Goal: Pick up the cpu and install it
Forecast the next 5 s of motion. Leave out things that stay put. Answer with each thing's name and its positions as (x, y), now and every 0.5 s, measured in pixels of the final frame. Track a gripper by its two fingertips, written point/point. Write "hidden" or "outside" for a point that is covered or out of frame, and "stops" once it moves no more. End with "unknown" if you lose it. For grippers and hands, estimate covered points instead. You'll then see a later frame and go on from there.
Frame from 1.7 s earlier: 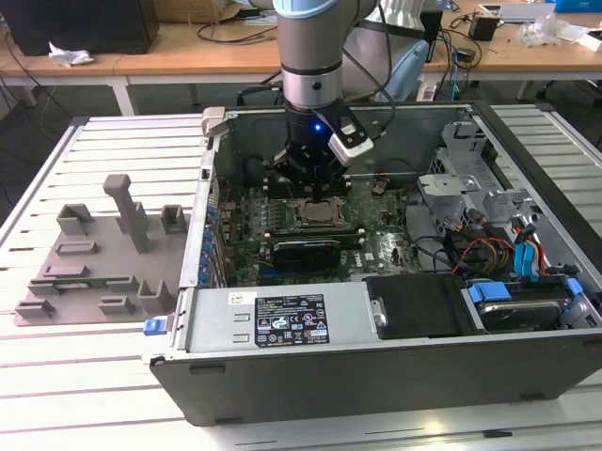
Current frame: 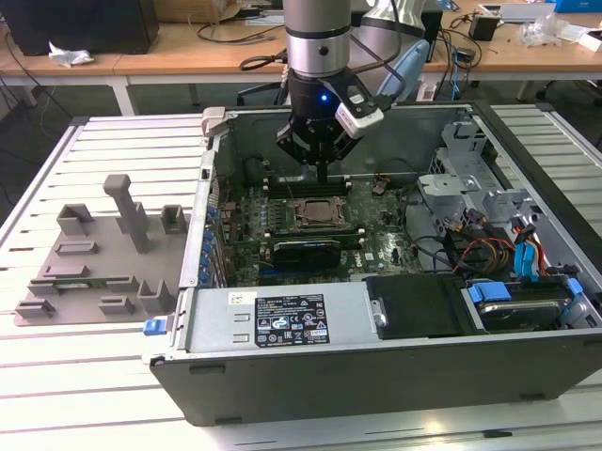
gripper: (323, 182)/(323, 182) (321, 182)/(321, 182) (310, 183)/(310, 183) (303, 183)/(303, 183) (296, 183)/(296, 183) (283, 183)/(283, 183) (278, 183)/(278, 183) (277, 177)/(276, 177) stops

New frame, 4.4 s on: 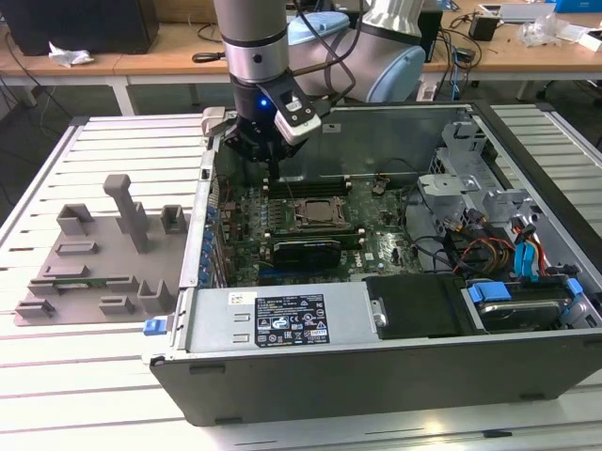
thin metal CPU socket lever: (290, 190) (290, 190) (290, 190) (291, 189) (295, 188) (305, 189) (312, 190) stops
gripper: (277, 176)/(276, 176) (277, 176)/(276, 176) (277, 173)/(276, 173) (279, 173)/(278, 174) (287, 174)/(287, 174) (303, 174)/(303, 174) (308, 177)/(307, 177) (309, 182)/(309, 182) (311, 187)/(311, 188) (313, 189)/(312, 189) (314, 192)/(313, 192)

